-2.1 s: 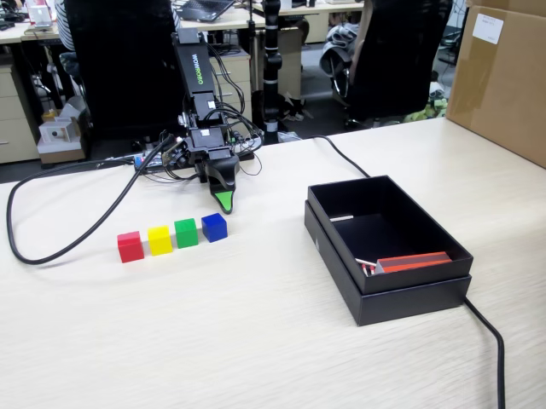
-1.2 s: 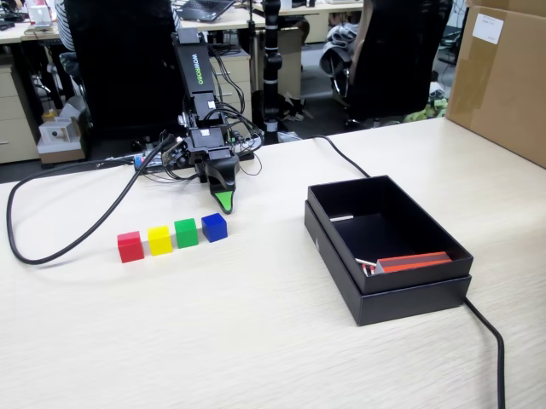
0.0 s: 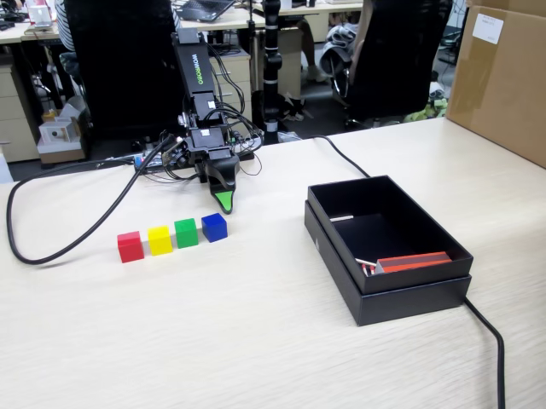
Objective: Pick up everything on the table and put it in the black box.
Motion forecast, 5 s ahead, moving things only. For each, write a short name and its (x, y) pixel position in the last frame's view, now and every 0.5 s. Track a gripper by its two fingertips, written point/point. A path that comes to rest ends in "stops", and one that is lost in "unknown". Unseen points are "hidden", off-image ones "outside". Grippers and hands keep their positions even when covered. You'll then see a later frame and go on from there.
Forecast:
red cube: (131, 247) (131, 247) (131, 247) (131, 247) (129, 248) (156, 239) (313, 183) (346, 216) (349, 231) (352, 236) (356, 240)
black robot gripper: (229, 214)/(231, 190) (196, 207)/(196, 197) (163, 201)/(160, 204) (135, 212)/(130, 224) (133, 241)/(128, 255) (157, 237)/(156, 248) (305, 187)/(324, 186) (338, 215)/(361, 214) (289, 222)/(305, 225) (227, 217)/(235, 226) (165, 213)/(165, 227)

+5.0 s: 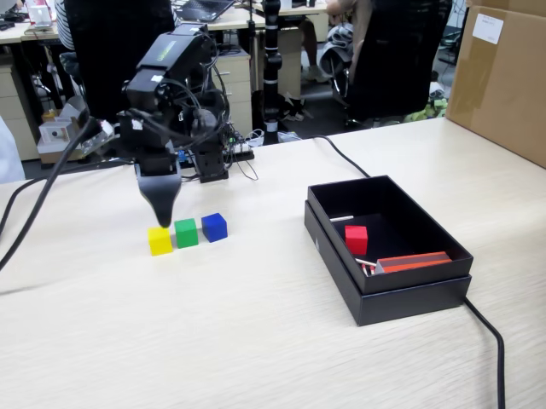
yellow cube: (160, 240) (160, 240) (159, 236) (193, 205) (329, 166) (351, 213) (359, 226) stops
black robot gripper: (165, 213)/(165, 227) (159, 233)/(156, 249) (156, 237)/(152, 252) (186, 209)/(186, 218) (316, 176)/(336, 172) (341, 210)/(363, 213) (290, 187)/(315, 185) (229, 199)/(242, 206) (182, 222)/(183, 238) (181, 233)/(181, 248) (181, 230)/(179, 243)

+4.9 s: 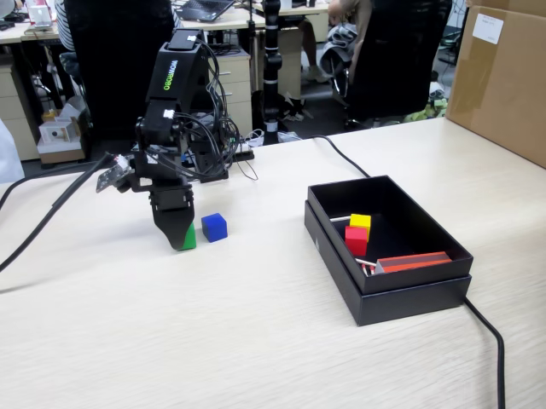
green cube: (184, 236) (250, 202) (348, 184) (357, 206) (363, 224) stops
blue cube: (214, 228) (214, 228) (214, 228) (214, 228) (214, 228) (214, 228) (215, 228) (216, 228) (281, 173) (356, 175) (355, 206)
black robot gripper: (180, 236)/(177, 250) (242, 204)/(250, 211) (333, 187)/(358, 183) (336, 193)/(370, 188) (330, 171)/(369, 153) (221, 191)/(243, 200) (204, 214)/(223, 229) (207, 225)/(220, 238) (269, 179)/(289, 184) (345, 180)/(370, 182) (331, 188)/(356, 182)

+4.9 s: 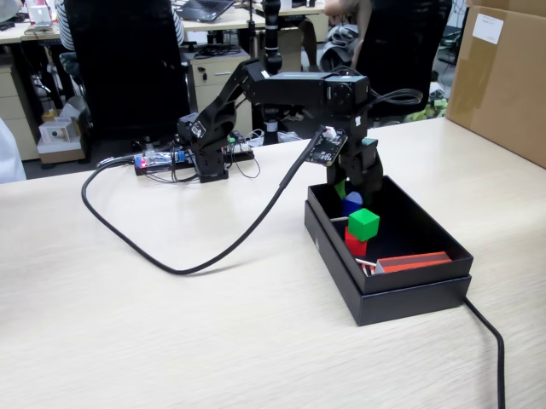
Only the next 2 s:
black robot gripper: (345, 203)/(368, 204) (278, 127)/(308, 93) (212, 198)/(223, 186) (215, 207)/(224, 189) (218, 214)/(224, 191)

